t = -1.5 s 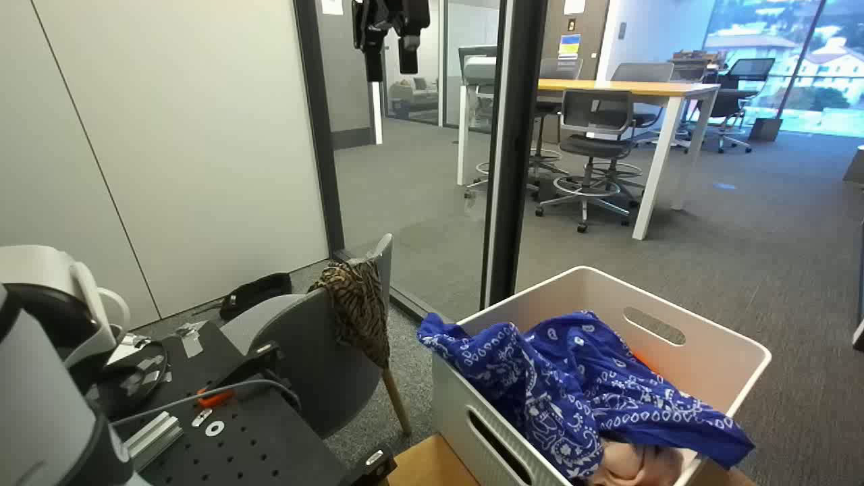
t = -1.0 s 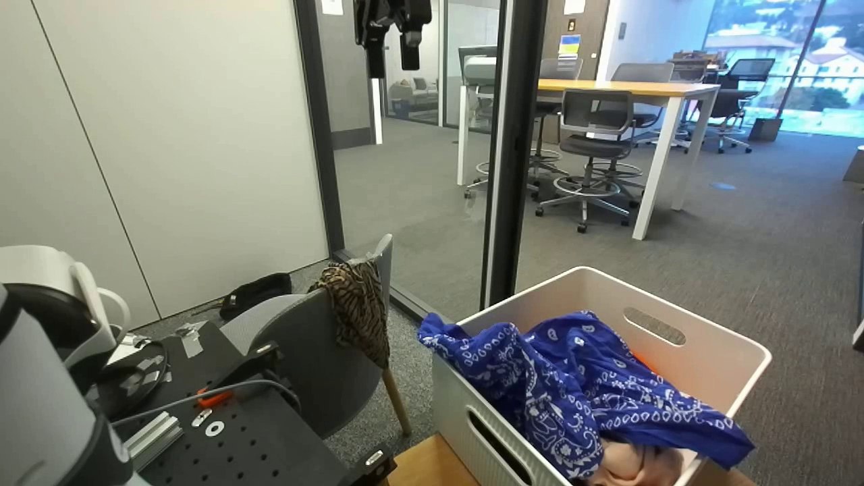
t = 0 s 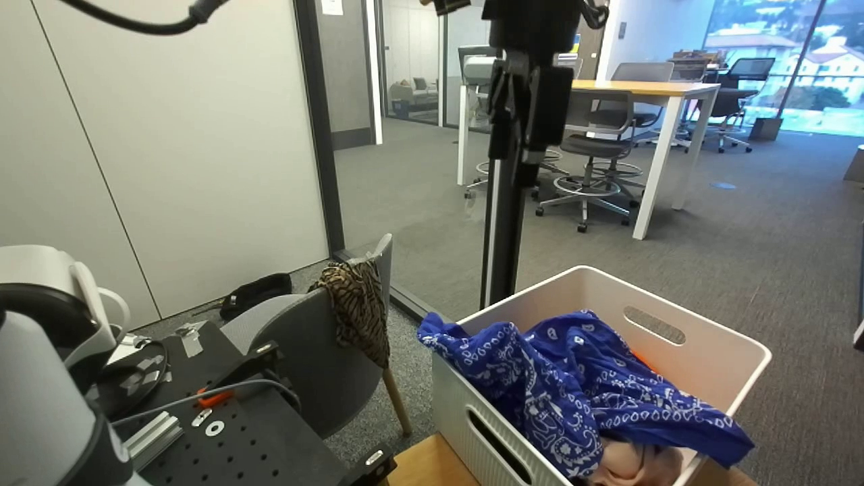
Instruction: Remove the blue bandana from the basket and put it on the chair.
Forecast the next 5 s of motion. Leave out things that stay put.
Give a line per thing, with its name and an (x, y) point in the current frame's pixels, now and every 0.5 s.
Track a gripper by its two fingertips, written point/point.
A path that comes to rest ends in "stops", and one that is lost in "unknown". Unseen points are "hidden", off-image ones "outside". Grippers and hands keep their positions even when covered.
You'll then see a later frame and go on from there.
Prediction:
blue bandana: (574, 385) (574, 385) (574, 385) (574, 385) (574, 385) (575, 384) (576, 383) (576, 379) (565, 345) (546, 286) (490, 213)
gripper: (522, 186)/(499, 160) (534, 275)/(529, 234) (508, 333)/(524, 292) (495, 357)/(518, 318) (507, 369)/(532, 330) (514, 373)/(534, 339) (519, 368)/(525, 358) (521, 365)/(525, 359) (527, 288)/(528, 286) (509, 194)/(508, 191) (465, 111)/(464, 108)

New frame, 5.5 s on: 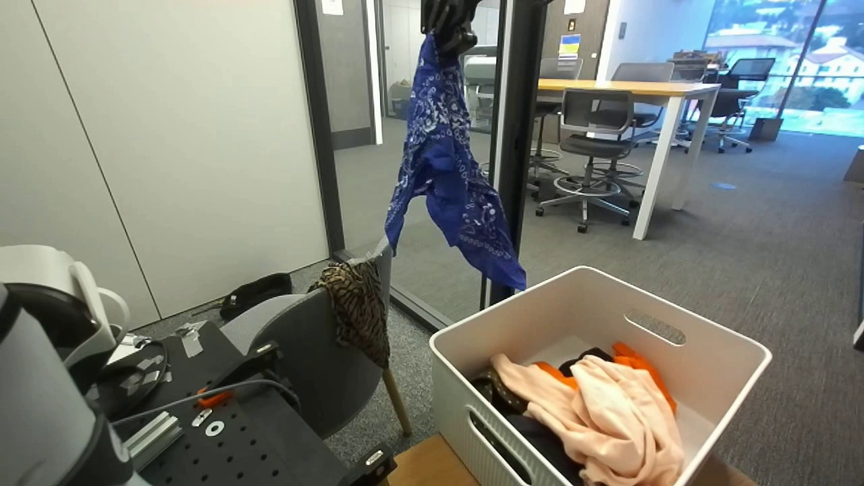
blue bandana: (450, 171) (424, 179) (430, 201) (439, 227) (431, 239) (410, 238) (389, 238) (361, 241) (360, 255) (367, 261) (369, 267)
gripper: (426, 72)/(425, 70) (417, 97)/(415, 95) (433, 117)/(432, 115) (439, 148)/(437, 146) (448, 198)/(446, 197) (425, 202)/(422, 201) (348, 188)/(346, 186) (273, 206)/(270, 205) (271, 240)/(268, 239) (301, 248)/(297, 247) (324, 242)/(300, 235)

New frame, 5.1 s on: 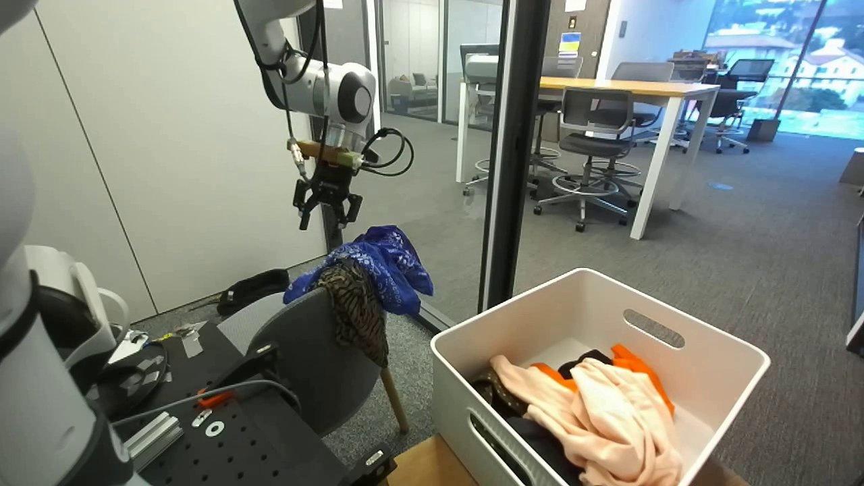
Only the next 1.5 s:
gripper: (334, 239)/(305, 230) (378, 209)/(340, 198) (408, 165)/(366, 155) (433, 134)/(388, 119)

